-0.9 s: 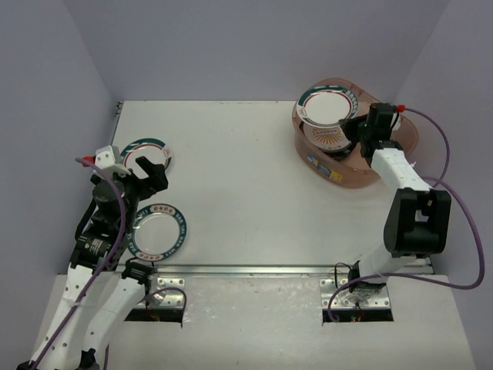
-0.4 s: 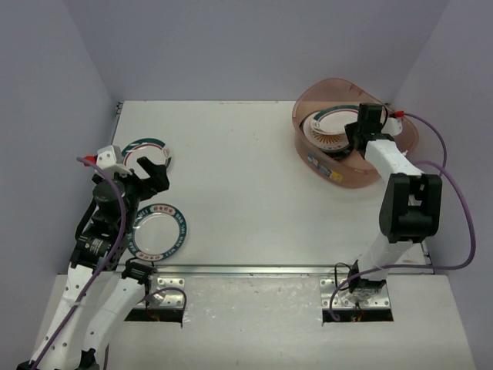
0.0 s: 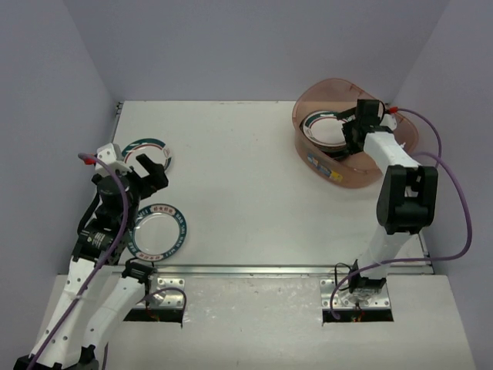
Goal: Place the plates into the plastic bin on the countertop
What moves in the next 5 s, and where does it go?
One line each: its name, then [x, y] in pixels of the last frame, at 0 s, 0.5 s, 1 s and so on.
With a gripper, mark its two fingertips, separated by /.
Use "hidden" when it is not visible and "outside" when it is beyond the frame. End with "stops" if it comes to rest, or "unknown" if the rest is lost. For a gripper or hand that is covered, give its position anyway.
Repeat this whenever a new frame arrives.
white plate with green and red rim: [146, 160] [146, 160] [146, 160] [147, 156] [149, 151] [203, 130] [253, 150] [296, 134] [331, 121] [332, 125] [329, 128]
robot's left gripper: [132, 177]/[161, 166] [152, 174]/[175, 157] [112, 176]/[122, 150] [129, 181]/[135, 167] [137, 170]/[137, 169] [183, 141]/[183, 141] [227, 154]/[227, 154] [207, 151]/[223, 142] [165, 150]/[190, 146] [168, 182]/[194, 179] [163, 182]/[190, 179]
robot's right gripper: [339, 119]/[347, 143] [328, 132]/[340, 155] [290, 135]/[306, 141] [285, 150]/[297, 151] [288, 150]/[298, 151] [280, 148]/[285, 153] [278, 149]/[286, 152] [295, 154]/[295, 154] [346, 130]/[346, 130] [346, 124]/[347, 139] [337, 121]/[342, 145]

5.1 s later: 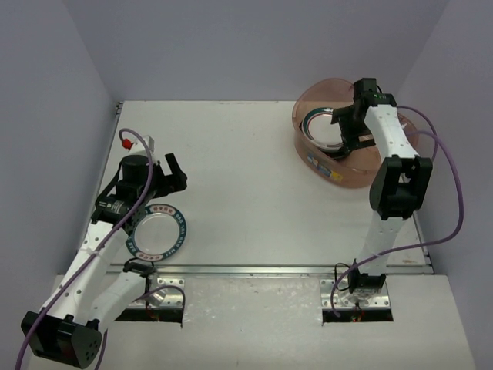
white plate with green lettered rim: [156, 232] [156, 232] [156, 232] [159, 230] [209, 188] [325, 92] [336, 112] [329, 126] stops
robot's left gripper: [156, 182]/[184, 177] [123, 175]/[152, 162] [112, 181]/[140, 166] [113, 182]/[141, 166] [113, 182]/[141, 167] [115, 182]/[143, 168] [118, 181]/[146, 168] [121, 180]/[149, 167] [144, 178]/[172, 170] [142, 153]/[172, 146] [131, 177]/[160, 171]
robot's right gripper: [333, 124]/[340, 149] [250, 128]/[269, 133] [189, 221]/[203, 219] [180, 225]/[180, 226] [198, 183]/[198, 183] [347, 126]/[347, 126] [344, 124]/[344, 124] [337, 119]/[341, 144] [337, 117]/[350, 140] [338, 157]/[369, 157] [345, 178]/[378, 176]

